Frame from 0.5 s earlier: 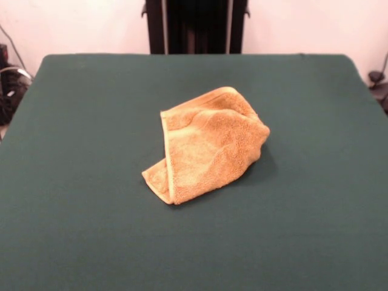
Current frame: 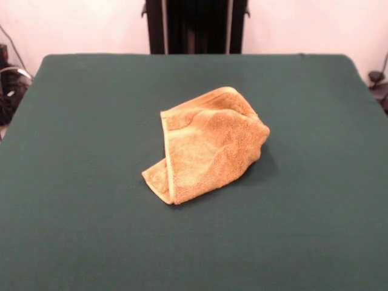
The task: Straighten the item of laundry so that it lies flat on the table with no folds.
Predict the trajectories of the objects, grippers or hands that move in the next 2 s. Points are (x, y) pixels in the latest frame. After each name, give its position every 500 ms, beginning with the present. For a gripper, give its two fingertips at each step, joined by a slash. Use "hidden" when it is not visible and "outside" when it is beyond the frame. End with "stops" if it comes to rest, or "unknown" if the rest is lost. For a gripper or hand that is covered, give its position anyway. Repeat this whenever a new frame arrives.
gripper: outside outside outside (278, 3)/outside (267, 11)/(250, 7)

